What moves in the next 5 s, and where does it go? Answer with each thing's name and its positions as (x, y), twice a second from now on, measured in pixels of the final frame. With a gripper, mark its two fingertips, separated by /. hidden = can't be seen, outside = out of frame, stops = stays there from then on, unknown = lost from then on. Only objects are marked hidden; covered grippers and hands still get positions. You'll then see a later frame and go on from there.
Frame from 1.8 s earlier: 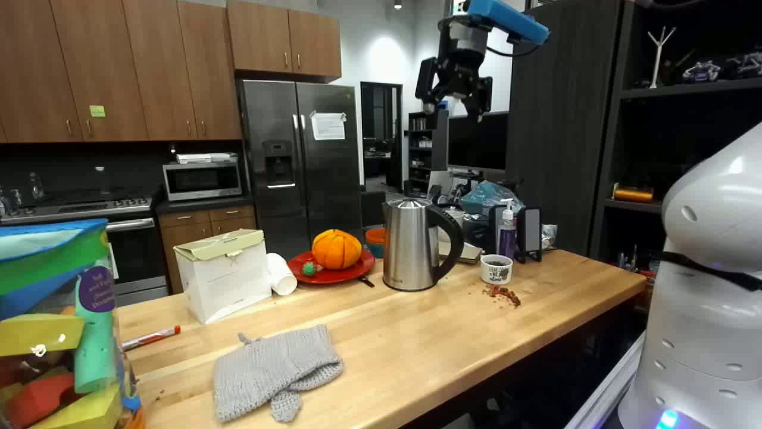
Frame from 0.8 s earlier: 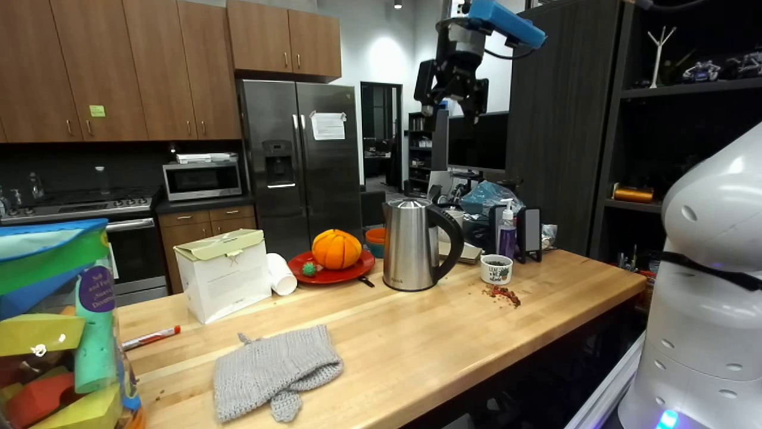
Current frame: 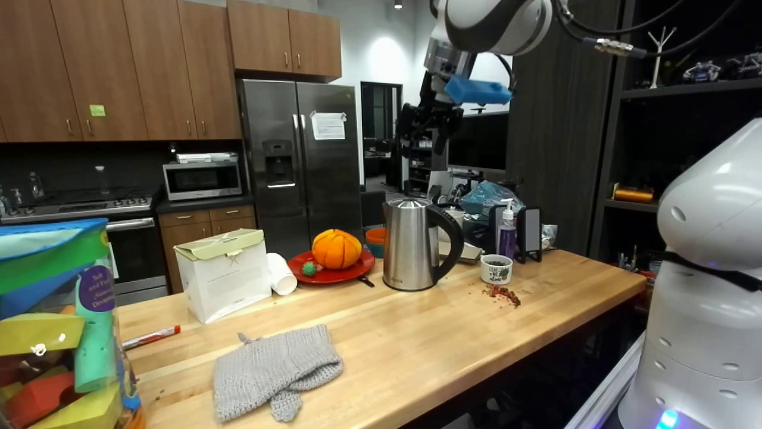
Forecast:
gripper: (435, 154)/(406, 158) (439, 166)/(405, 168) (434, 170)/(398, 169) (408, 178)/(369, 166) (401, 181)/(370, 161) (394, 183)/(374, 156) (390, 186)/(372, 159) (391, 182)/(372, 154) (417, 174)/(394, 151) (422, 171)/(397, 151) (418, 170)/(390, 152)

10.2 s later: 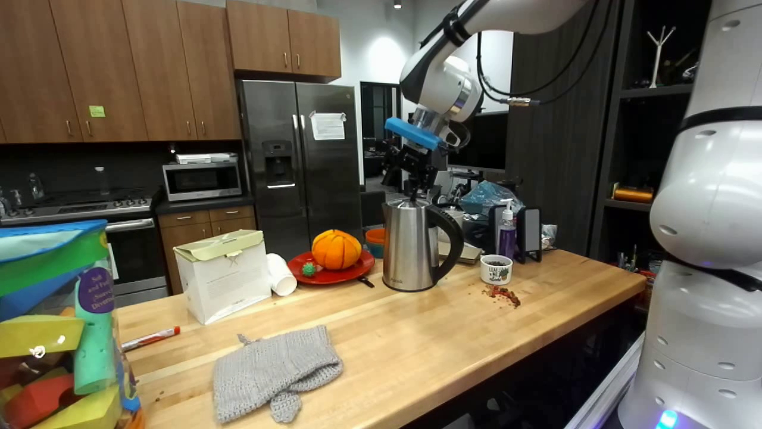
gripper: (411, 201)/(385, 187) (411, 201)/(384, 187) (409, 191)/(384, 176) (412, 178)/(386, 162) (426, 168)/(400, 151) (440, 153)/(412, 132) (453, 152)/(426, 128) (457, 157)/(433, 133) (456, 157)/(432, 134) (454, 141)/(429, 127) (447, 142)/(427, 141)

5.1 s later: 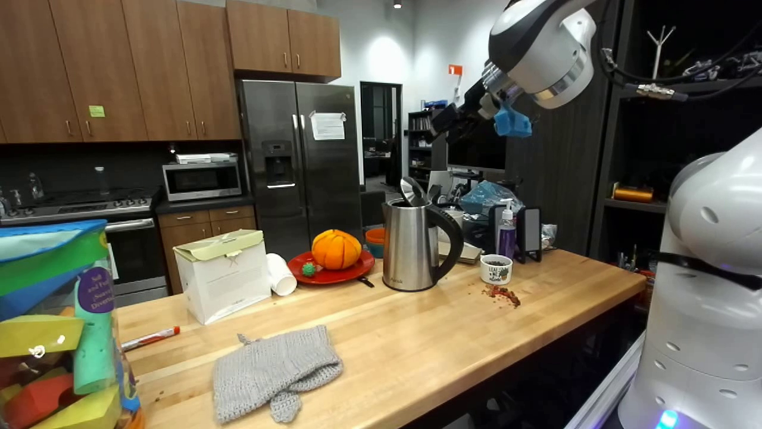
gripper: (445, 143)/(426, 143) (429, 150)/(412, 158) (432, 164)/(416, 174) (437, 169)/(420, 178) (428, 173)/(411, 182) (426, 176)/(408, 184) (423, 180)/(405, 189) (417, 186)/(398, 194) (416, 189)/(397, 198) (416, 190)/(397, 198) (419, 175)/(399, 183)

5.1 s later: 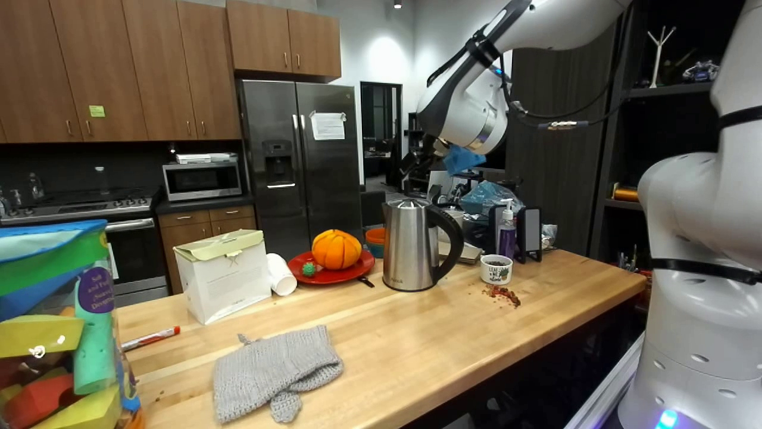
gripper: (421, 170)/(401, 176) (438, 158)/(419, 165) (446, 140)/(426, 146) (447, 153)/(428, 159) (466, 185)/(449, 185) (493, 192)/(479, 179) (470, 197)/(452, 174) (451, 204)/(429, 180) (452, 206)/(428, 183) (447, 203)/(424, 177) (448, 191)/(430, 163)

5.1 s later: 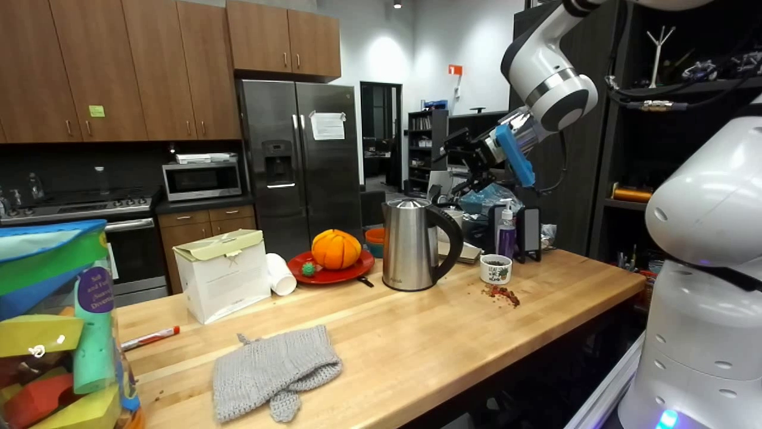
gripper: (451, 192)/(432, 165) (462, 197)/(439, 172) (462, 206)/(438, 180) (462, 219)/(437, 193) (458, 217)/(434, 190) (454, 222)/(430, 195) (449, 219)/(427, 192) stops

